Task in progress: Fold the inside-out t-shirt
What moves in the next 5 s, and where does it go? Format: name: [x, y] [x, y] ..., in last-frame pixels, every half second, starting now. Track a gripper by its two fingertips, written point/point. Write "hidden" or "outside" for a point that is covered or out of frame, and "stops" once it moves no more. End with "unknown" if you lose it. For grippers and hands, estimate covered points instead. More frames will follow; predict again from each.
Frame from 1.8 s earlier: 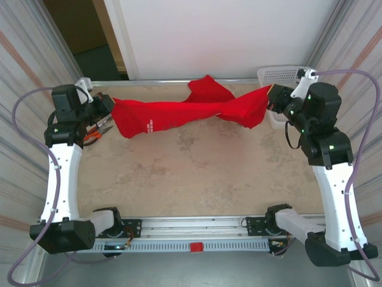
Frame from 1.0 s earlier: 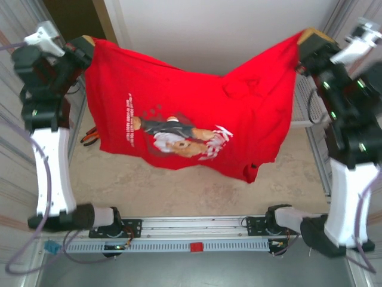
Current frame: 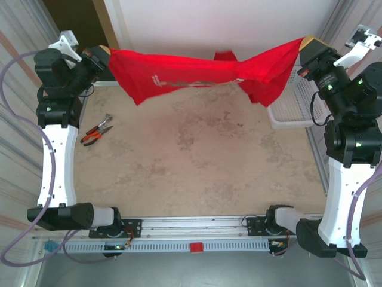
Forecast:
red t-shirt: [203, 72] [202, 108] [207, 79] [211, 55] [201, 107] [198, 125] [197, 128] [196, 131] [196, 133] [196, 133] [198, 136]
robot's left gripper: [107, 50]/[107, 50] [111, 43]/[111, 43] [129, 33]/[129, 33] [123, 34]/[123, 34] [134, 128]/[134, 128] [132, 154]/[132, 154] [124, 167]/[134, 161] [118, 145]/[129, 138] [121, 110]/[132, 105] [137, 111]/[147, 107] [133, 119]/[144, 115]
robot's right gripper: [310, 38]/[310, 38] [303, 28]/[303, 28] [277, 13]/[277, 13] [289, 23]/[289, 23] [251, 148]/[251, 148] [254, 176]/[254, 176] [261, 178]/[261, 178] [260, 178]/[269, 183] [245, 161]/[258, 166] [229, 157]/[238, 163] [238, 173]/[247, 181]

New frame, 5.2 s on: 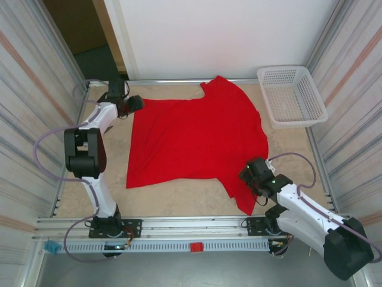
robot's left gripper: [130, 109]/[141, 104] [133, 98]/[143, 96] [133, 101]/[141, 98] [138, 100]/[138, 100] [131, 97]/[137, 94] [121, 102]/[130, 97] [128, 167]/[137, 161] [127, 177]/[136, 171] [131, 170]/[132, 170] [124, 157]/[124, 157] [124, 158]/[124, 158]
robot's right gripper: [243, 175]/[252, 183] [231, 159]/[241, 164] [231, 161]/[240, 166] [232, 161]/[241, 165] [233, 161]/[242, 166] [233, 156]/[243, 160] [234, 167]/[244, 170] [241, 165]/[251, 169] [244, 166]/[254, 171] [236, 178]/[246, 180] [220, 197]/[226, 196]

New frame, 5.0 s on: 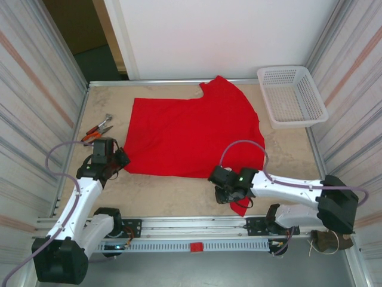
robot's left gripper: [124, 158]/[124, 158] [124, 158]/[125, 158] [125, 158]/[125, 158] [125, 158]/[125, 158] [125, 158]/[125, 158] [125, 158]/[125, 158] [120, 155]/[120, 155] [119, 156]/[121, 155] [123, 177]/[132, 171] [117, 191]/[126, 183] [119, 184]/[124, 179]
robot's right gripper: [220, 197]/[226, 196] [220, 195]/[227, 194] [212, 196]/[213, 196] [227, 196]/[235, 196] [228, 213]/[238, 212] [228, 214]/[228, 214] [234, 185]/[234, 185] [246, 182]/[246, 182] [246, 185]/[246, 185] stops

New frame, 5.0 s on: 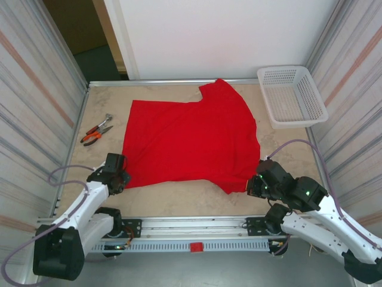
red t-shirt: [195, 141] [195, 140] [196, 134] [197, 136] [196, 134] [196, 132] [196, 130] [196, 130] [196, 130] [196, 135] [196, 141]
robot's left gripper: [119, 184]/[124, 179] [121, 175]/[121, 175] [113, 155]/[113, 155] [117, 161]/[117, 161] [123, 149]/[123, 149] [125, 141]/[125, 141] [122, 137]/[131, 131] [117, 156]/[129, 147] [123, 161]/[130, 155] [125, 160]/[125, 160] [117, 175]/[126, 166]
robot's right gripper: [249, 185]/[249, 185] [249, 185]/[249, 185] [254, 174]/[254, 174] [255, 168]/[255, 168] [250, 147]/[250, 147] [247, 137]/[247, 137] [240, 125]/[247, 130] [251, 150]/[263, 157] [249, 158]/[258, 164] [260, 166]/[260, 166] [260, 164]/[267, 170]

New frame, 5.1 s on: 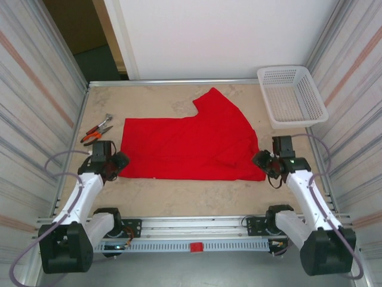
robot's left gripper: [116, 169]/[125, 160] [116, 158]/[126, 150] [117, 158]/[127, 150] [118, 159]/[128, 150] [121, 162]/[131, 153] [122, 162]/[132, 153] [123, 161]/[132, 153] [123, 160]/[132, 152] [123, 161]/[132, 152] [119, 169]/[129, 159] [121, 182]/[129, 172]
robot's right gripper: [255, 160]/[263, 166] [228, 164]/[238, 166] [231, 161]/[231, 161] [222, 141]/[223, 141] [216, 134]/[225, 135] [218, 141]/[226, 142] [217, 143]/[221, 143] [216, 143]/[216, 143] [206, 139]/[214, 139] [243, 155]/[256, 159] [257, 170]/[269, 180]

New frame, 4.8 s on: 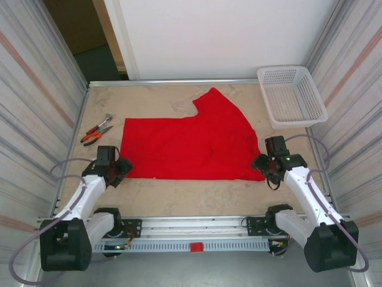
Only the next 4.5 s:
red t-shirt: [196, 142] [196, 142] [198, 144] [199, 147] [200, 151] stops
robot's left gripper: [120, 177]/[129, 166] [121, 182]/[128, 173] [123, 178]/[123, 178] [123, 182]/[123, 181] [115, 179]/[122, 168] [117, 129]/[129, 123] [123, 132]/[136, 126] [125, 132]/[138, 125] [121, 125]/[133, 118] [127, 124]/[136, 120]
robot's right gripper: [256, 166]/[269, 175] [256, 171]/[264, 180] [265, 176]/[265, 176] [271, 182]/[271, 182] [273, 159]/[279, 171] [236, 98]/[246, 103] [221, 95]/[232, 97] [213, 92]/[224, 95] [212, 92]/[218, 94] [213, 95]/[215, 96]

